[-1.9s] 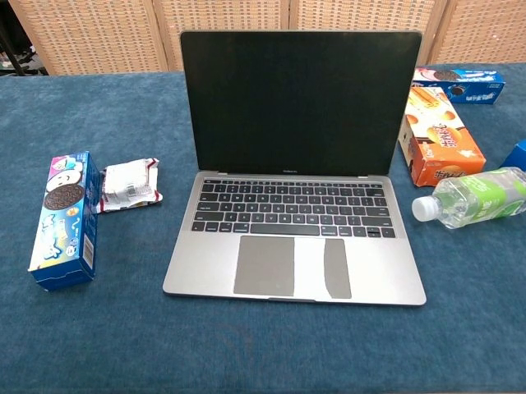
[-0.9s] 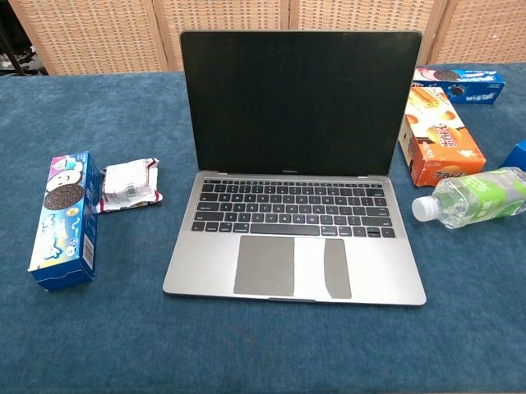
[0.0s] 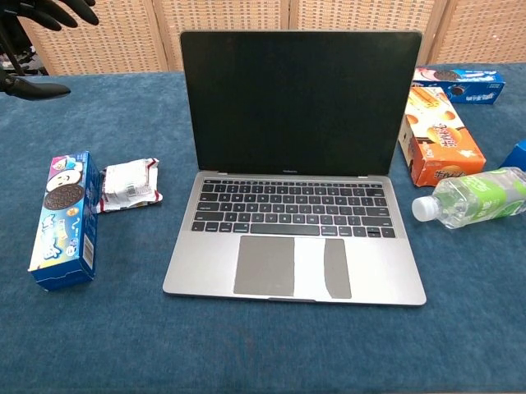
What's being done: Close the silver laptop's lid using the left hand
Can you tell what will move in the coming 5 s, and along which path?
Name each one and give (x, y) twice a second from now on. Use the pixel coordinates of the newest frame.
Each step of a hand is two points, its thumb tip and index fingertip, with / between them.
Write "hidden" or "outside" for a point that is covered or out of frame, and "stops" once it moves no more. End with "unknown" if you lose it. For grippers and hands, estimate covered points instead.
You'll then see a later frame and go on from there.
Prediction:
silver laptop: (297, 167) (297, 167) (297, 167) (297, 167) (297, 167) (297, 168) (297, 168) (297, 169) (297, 171) (297, 175) (298, 184)
black and white robot hand: (69, 90)/(97, 23) (104, 69)/(136, 8) (141, 59)/(172, 3) (191, 56)/(220, 2) (221, 69)/(249, 18) (230, 65)/(252, 20) (240, 66)/(257, 31) (245, 61)/(261, 30) (247, 62)/(262, 32) (255, 63)/(271, 34) (260, 77)/(279, 46)

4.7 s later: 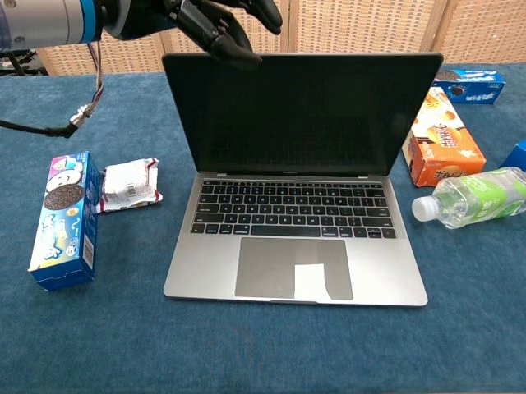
silver laptop: (298, 178) (298, 189) (298, 202) (298, 218) (298, 231) (298, 237) stops
black and white robot hand: (261, 61)/(278, 33) (260, 92)/(280, 58) (260, 123)/(282, 84) (262, 153)/(286, 111) (262, 185)/(287, 142) (253, 221)/(278, 178) (249, 246)/(274, 202) (244, 267)/(271, 221) (241, 280)/(268, 231) (217, 260)/(240, 211) (113, 143)/(115, 91)

